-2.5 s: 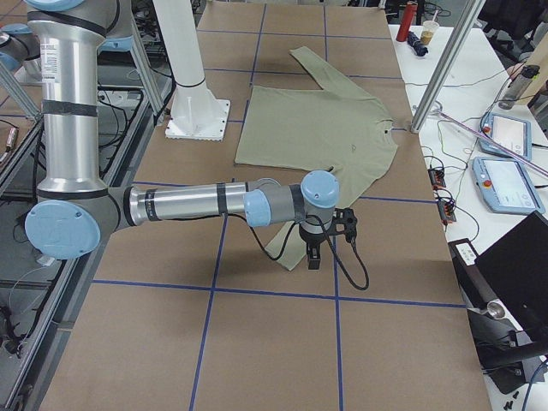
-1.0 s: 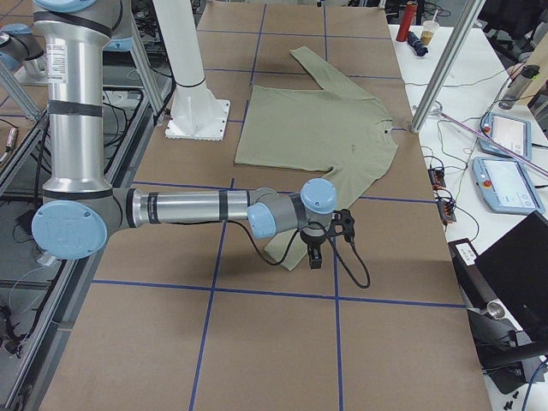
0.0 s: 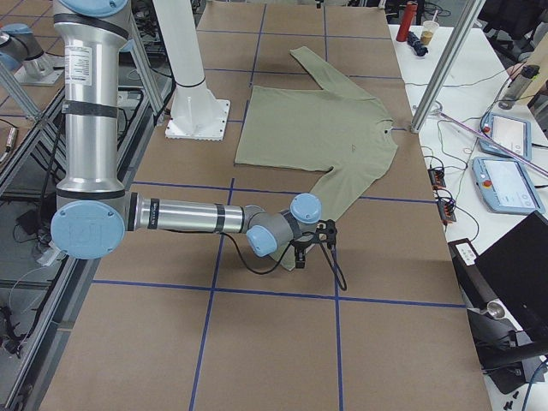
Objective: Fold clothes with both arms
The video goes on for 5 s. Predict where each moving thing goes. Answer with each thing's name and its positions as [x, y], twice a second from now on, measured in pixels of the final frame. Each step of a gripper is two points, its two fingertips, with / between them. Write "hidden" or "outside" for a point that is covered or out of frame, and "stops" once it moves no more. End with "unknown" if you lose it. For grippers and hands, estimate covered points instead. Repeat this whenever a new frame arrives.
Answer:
olive green long-sleeve shirt: [319, 140] [319, 140] [319, 140] [319, 139] [319, 138] [319, 137] [319, 134] [319, 129] [319, 125] stops
robot's right gripper: [298, 240]/[299, 263] [294, 247]/[292, 268] [290, 256]/[288, 273] [290, 260]/[289, 274] [292, 263]/[292, 264] [306, 219]/[306, 220] [336, 139]/[336, 140] [348, 83]/[348, 84] [333, 81]/[333, 81] [331, 81]/[331, 81] [334, 68]/[330, 80]

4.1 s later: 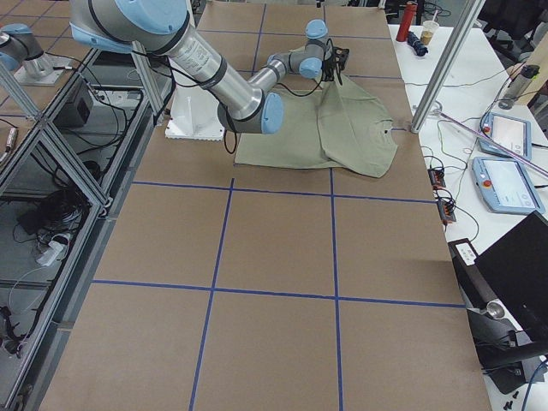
robot's left gripper: [322, 3]/[318, 9] [322, 4]/[319, 9] [321, 11]/[317, 16] [314, 27]/[311, 32] [310, 35]/[307, 40] [308, 42]/[305, 47] [305, 46]/[304, 50] [304, 47]/[303, 50] [304, 48]/[304, 49] [306, 48]/[306, 48] [323, 55]/[323, 55]
robot's right gripper: [332, 80]/[332, 81] [332, 80]/[331, 81] [334, 66]/[329, 80] [329, 82]/[322, 99] [325, 112]/[319, 130] [329, 134]/[323, 152] [330, 140]/[324, 158] [330, 137]/[324, 156] [330, 135]/[323, 154] [330, 137]/[323, 156] [331, 155]/[327, 175]

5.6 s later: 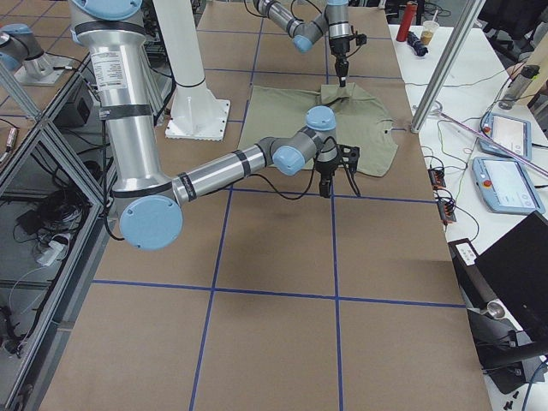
robot's left gripper: [342, 88]/[342, 88] [333, 122]/[334, 122] [326, 137]/[326, 137] [322, 144]/[322, 144] [316, 137]/[318, 137] [310, 106]/[312, 106] [306, 84]/[306, 85] stops
robot's right gripper: [331, 176]/[328, 197] [331, 178]/[327, 199] [330, 180]/[326, 201] [329, 181]/[325, 202] [328, 178]/[323, 199] [303, 153]/[296, 173] [268, 139]/[260, 157] [251, 143]/[242, 156] [244, 152]/[236, 161] [242, 155]/[234, 163] [240, 160]/[235, 164]

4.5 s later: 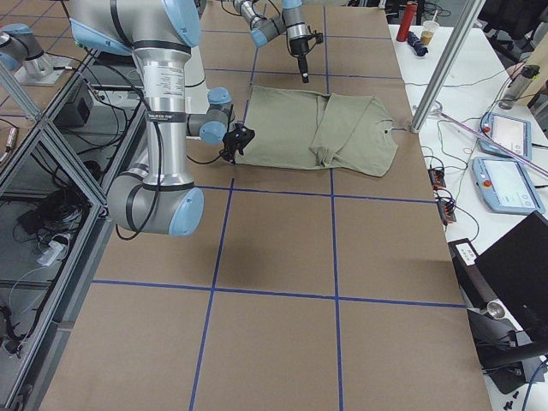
robot's left gripper: [305, 83]/[306, 84] [305, 84]/[306, 84] [304, 83]/[306, 83] [292, 78]/[294, 79] [266, 80]/[270, 86] [260, 82]/[263, 88] [257, 85]/[260, 92] [256, 87]/[258, 93] [256, 89]/[257, 93] [254, 91]/[255, 92] [251, 90]/[252, 92]
robot's right gripper: [241, 155]/[234, 163] [239, 160]/[235, 164] [238, 163]/[237, 163] [238, 154]/[238, 154] [238, 153]/[237, 153] [236, 154]/[236, 155] [237, 153]/[237, 153] stops

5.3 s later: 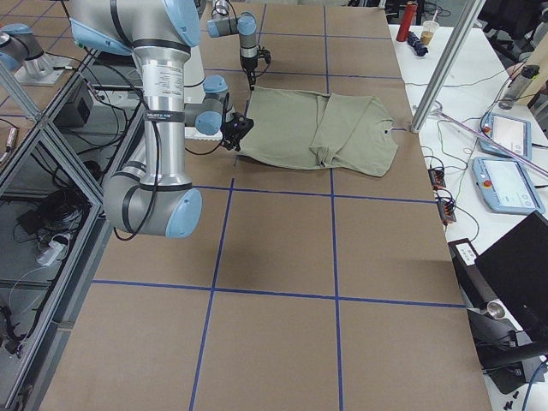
olive green long-sleeve shirt: [320, 131] [316, 129] [307, 127] [314, 127] [321, 128] [327, 129] [334, 130] stops
robot's left gripper: [252, 91]/[252, 91] [241, 85]/[241, 86] [233, 71]/[233, 71] [270, 68]/[270, 68] [316, 66]/[316, 66] [342, 72]/[343, 72] [348, 82]/[348, 82] [348, 81]/[349, 84] stops
robot's right gripper: [238, 150]/[238, 151] [235, 150]/[235, 150] [227, 140]/[226, 140] [263, 137]/[263, 138] [320, 144]/[320, 144] [350, 150]/[350, 151] [357, 158]/[357, 159] [360, 154]/[358, 157] [344, 144]/[340, 151] [318, 153]/[311, 160] [314, 156]/[305, 164]

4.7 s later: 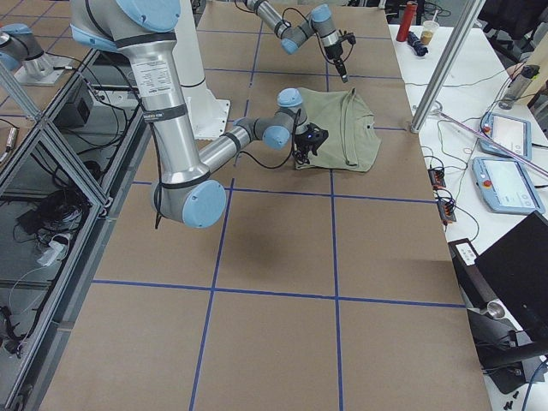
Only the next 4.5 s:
olive green long-sleeve shirt: [336, 130] [336, 130] [336, 130] [336, 130] [336, 130] [330, 132] [305, 139] [278, 147] [264, 151] [264, 151]
robot's left gripper: [344, 81]/[345, 83] [343, 82]/[345, 84] [343, 82]/[345, 84] [343, 82]/[344, 84] [344, 82]/[345, 84] [342, 82]/[344, 84] [330, 85]/[332, 86] [309, 84]/[311, 85] [284, 81]/[288, 82] [272, 91]/[277, 96]
robot's right gripper: [315, 155]/[308, 163] [313, 157]/[305, 165] [310, 160]/[302, 168] [306, 162]/[299, 169] [301, 165]/[301, 165] [287, 159]/[287, 159] [249, 150]/[249, 150] [204, 148]/[204, 148] [190, 150]/[186, 153] [235, 142]/[219, 154]

